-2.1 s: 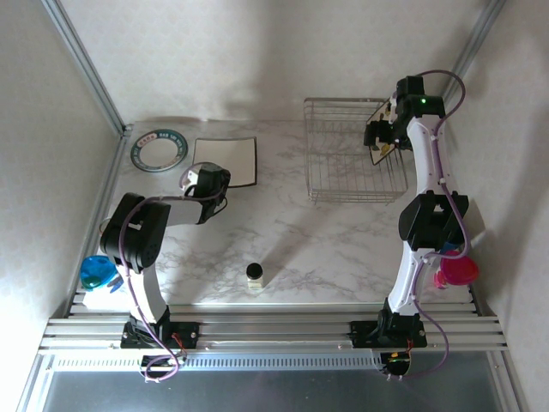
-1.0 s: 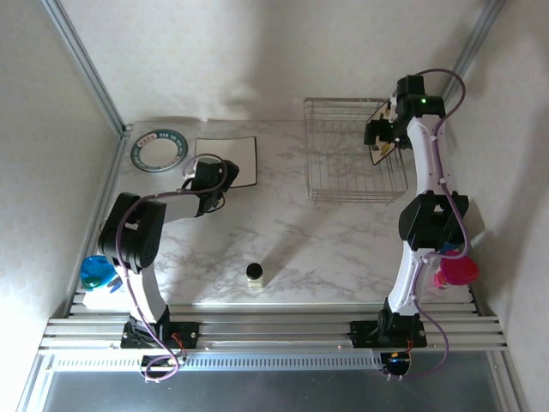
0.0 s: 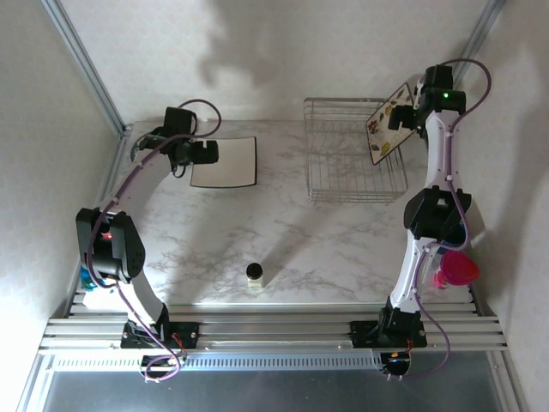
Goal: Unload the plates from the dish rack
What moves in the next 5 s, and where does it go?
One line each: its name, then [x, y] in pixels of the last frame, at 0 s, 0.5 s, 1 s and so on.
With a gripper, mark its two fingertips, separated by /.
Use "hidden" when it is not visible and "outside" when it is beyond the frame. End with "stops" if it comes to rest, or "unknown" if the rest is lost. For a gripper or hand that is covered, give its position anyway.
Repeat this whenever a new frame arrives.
square floral plate: [390, 123] [390, 123] [390, 122] [389, 121] [387, 122] [381, 120] [374, 119] [367, 117] [325, 136] [303, 139] [288, 141]
robot's left gripper: [181, 154]/[211, 152] [180, 155]/[210, 154] [181, 156]/[211, 154] [181, 159]/[211, 157] [182, 166]/[211, 164] [180, 165]/[210, 163] [178, 166]/[208, 164] [180, 167]/[210, 165] [182, 166]/[212, 164] [182, 167]/[213, 165] [223, 158]/[243, 154]
robot's right gripper: [397, 125]/[428, 130] [399, 118]/[421, 121] [405, 118]/[416, 120] [406, 117]/[408, 117] [401, 115]/[403, 115] [404, 111]/[406, 112] [407, 96]/[409, 96] [386, 112]/[389, 112] [350, 138]/[351, 139] [335, 152]/[335, 154] [320, 154]/[320, 155]

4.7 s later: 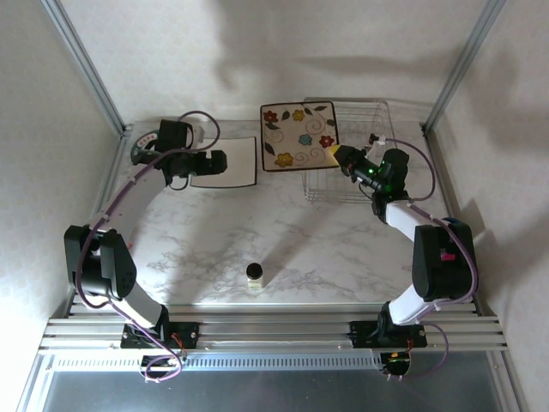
square floral plate: [299, 136] [280, 144] [274, 147] [270, 150] [268, 155] [258, 147] [233, 134] [214, 140] [217, 146] [220, 153] [220, 157]
robot's left gripper: [194, 165]/[222, 162] [234, 155]/[248, 150] [242, 157]/[247, 154] [244, 157]/[245, 156] [243, 160]/[244, 159] [234, 157]/[235, 156] [213, 139]/[214, 138] [203, 157]/[204, 156] [211, 167]/[211, 165] [217, 173]/[217, 171] [217, 173]/[217, 171]
robot's right gripper: [331, 149]/[331, 150] [313, 153]/[313, 154] [310, 153]/[310, 154] [305, 156]/[305, 157] [301, 146]/[306, 157] [320, 126]/[336, 136] [356, 136]/[387, 142] [360, 152]/[393, 155] [360, 156]/[392, 158] stops

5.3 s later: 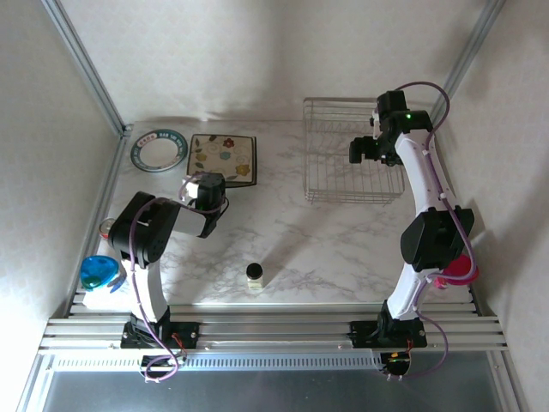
robot's left gripper: [217, 175]/[217, 174] [218, 176]/[218, 175] [219, 177]/[219, 175] [219, 178]/[219, 170] [219, 181]/[218, 163] [217, 183]/[218, 158] [220, 181]/[223, 156] [219, 184]/[227, 158] [213, 179]/[223, 154] [152, 185]/[183, 175] [133, 211]/[163, 199]
robot's right gripper: [358, 159]/[389, 161] [358, 159]/[389, 160] [357, 159]/[389, 160] [357, 159]/[388, 160] [356, 160]/[388, 161] [354, 160]/[385, 162] [353, 160]/[384, 161] [351, 160]/[381, 162] [350, 164]/[381, 166] [349, 211]/[380, 208] [354, 214]/[384, 214]

